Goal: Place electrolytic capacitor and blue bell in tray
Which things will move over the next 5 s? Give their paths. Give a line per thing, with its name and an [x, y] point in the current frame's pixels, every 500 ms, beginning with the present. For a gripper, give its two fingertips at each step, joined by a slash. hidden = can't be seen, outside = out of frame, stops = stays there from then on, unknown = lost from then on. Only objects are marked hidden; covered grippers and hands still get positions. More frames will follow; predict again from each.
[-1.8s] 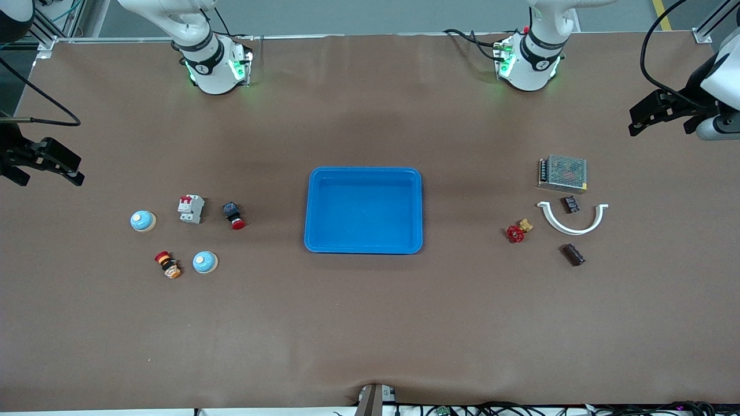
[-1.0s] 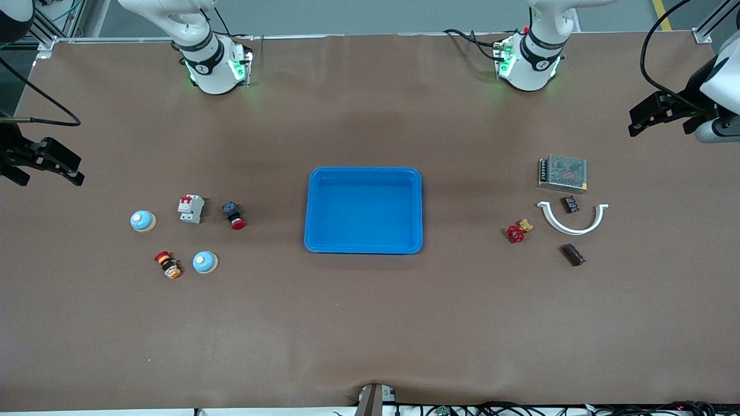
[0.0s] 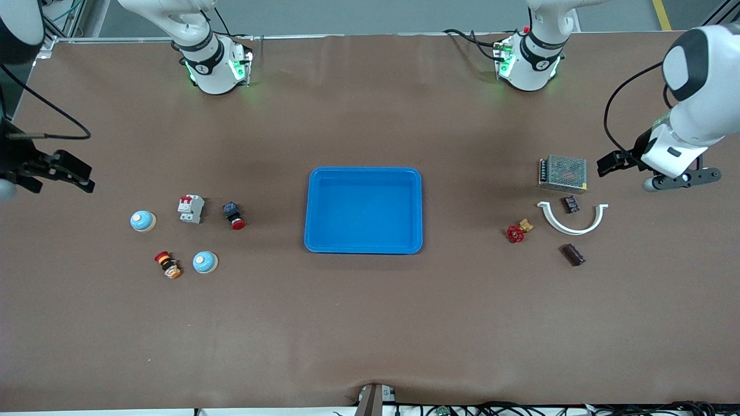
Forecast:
short black electrolytic capacitor: [570, 203] [570, 203] [570, 203] [570, 204] [560, 207] [541, 210] [489, 208] [441, 206] [406, 206] [394, 208] [397, 203]
robot's left gripper: [601, 174]/[637, 168] [585, 190]/[610, 185] [571, 206]/[591, 202] [565, 209]/[577, 207] [569, 214]/[579, 212] [539, 217]/[549, 215] [480, 210]/[491, 206] [433, 209]/[442, 203] [404, 206]/[411, 199] [394, 205]/[400, 196] [394, 213]/[406, 195]
robot's right gripper: [44, 190]/[92, 189] [76, 208]/[119, 207] [119, 233]/[159, 230] [143, 250]/[180, 240] [160, 264]/[191, 245] [172, 273]/[198, 249] [182, 272]/[206, 248] [186, 273]/[209, 250] stops

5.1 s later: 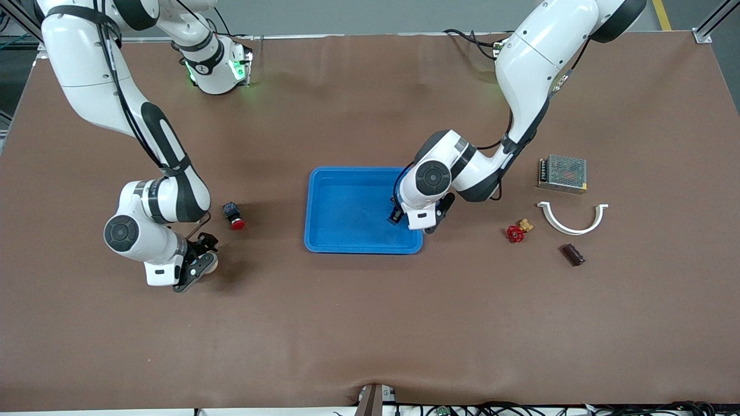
light blue bell: [205, 262] [205, 262] [205, 262] [204, 262] [221, 252] [254, 238] [292, 224] [320, 206] [329, 199] [337, 192] [338, 192]
robot's left gripper: [394, 215]/[407, 194] [407, 231]/[423, 204] [449, 246]/[466, 218] [513, 252]/[535, 226] [557, 250]/[584, 229] [573, 258]/[594, 241] [577, 264]/[594, 250] [578, 261]/[590, 251] [578, 260]/[586, 253] [581, 262]/[590, 255] [564, 259]/[573, 251]
robot's right gripper: [191, 272]/[214, 250] [196, 270]/[212, 254] [196, 270]/[212, 254] [194, 269]/[210, 254] [206, 255]/[227, 243] [242, 237]/[264, 230] [281, 220]/[303, 216] [306, 204]/[327, 202] [316, 197]/[336, 195] [325, 191]/[345, 188] [327, 191]/[347, 189]

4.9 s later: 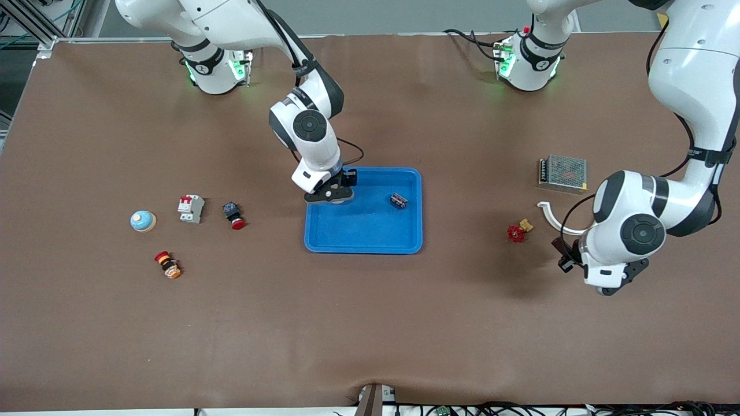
long dark brown electrolytic capacitor: [563, 250] [530, 246] [484, 238] [437, 230] [403, 225] [394, 225] stops
robot's left gripper: [567, 260]/[576, 253] [534, 255]/[542, 247] [497, 248]/[504, 239] [446, 232]/[453, 223] [406, 229]/[413, 220] [396, 230]/[402, 222] [394, 238]/[406, 221] [407, 252]/[427, 227] [445, 245]/[475, 223] [494, 225]/[531, 206] [569, 198]/[613, 183]
robot's right gripper: [327, 191]/[347, 189] [330, 192]/[349, 189] [328, 192]/[351, 189] [320, 186]/[349, 182] [248, 172]/[284, 160] [163, 197]/[197, 175] [111, 219]/[139, 190] [111, 224]/[135, 197] [119, 228]/[141, 203] [125, 232]/[145, 208] [129, 232]/[149, 209]

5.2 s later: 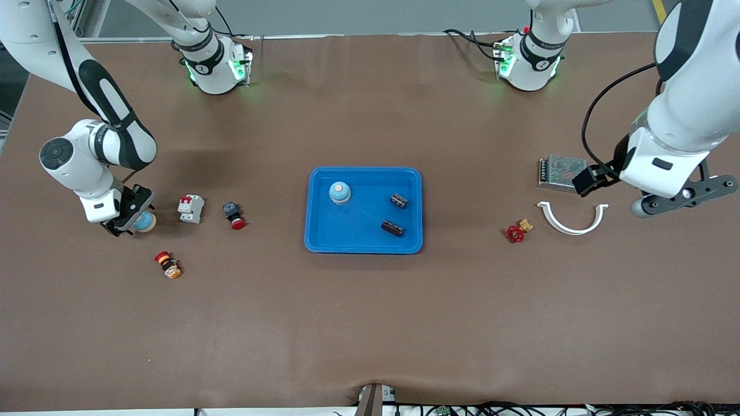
robot's left gripper: [583, 192]/[629, 179] [619, 172]/[672, 163] [627, 150]/[680, 143] [628, 145]/[681, 139] [620, 144]/[671, 140] [623, 146]/[674, 141] [628, 149]/[679, 144] [635, 150]/[686, 144] stops
robot's right gripper: [130, 232]/[150, 209] [132, 233]/[151, 209] [136, 231]/[149, 215] [141, 233]/[154, 217] [138, 236]/[153, 219] [133, 232]/[151, 215] [174, 220]/[197, 208] [234, 206]/[260, 201] [290, 205]/[314, 204] [316, 217]/[339, 217] [313, 226]/[335, 226]

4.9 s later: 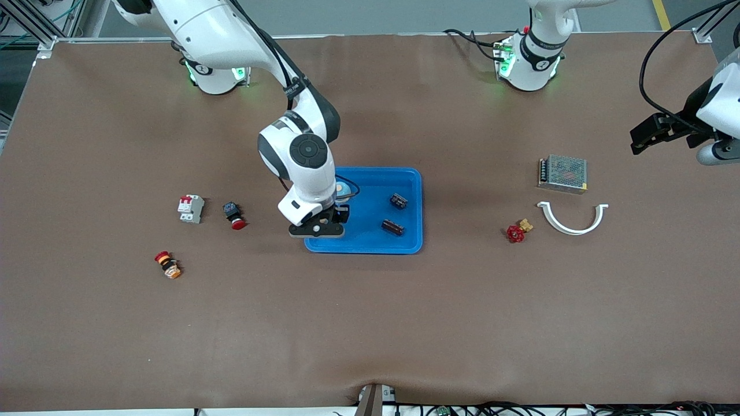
robot's right gripper: [313, 225]/[335, 225] [318, 224]/[340, 223] [324, 222]/[345, 221] [325, 222]/[345, 221] [323, 222]/[350, 220] [316, 216]/[347, 214] [301, 182]/[337, 179] [247, 140]/[289, 137] [142, 105]/[190, 103] [74, 112]/[121, 111] [44, 121]/[91, 122]

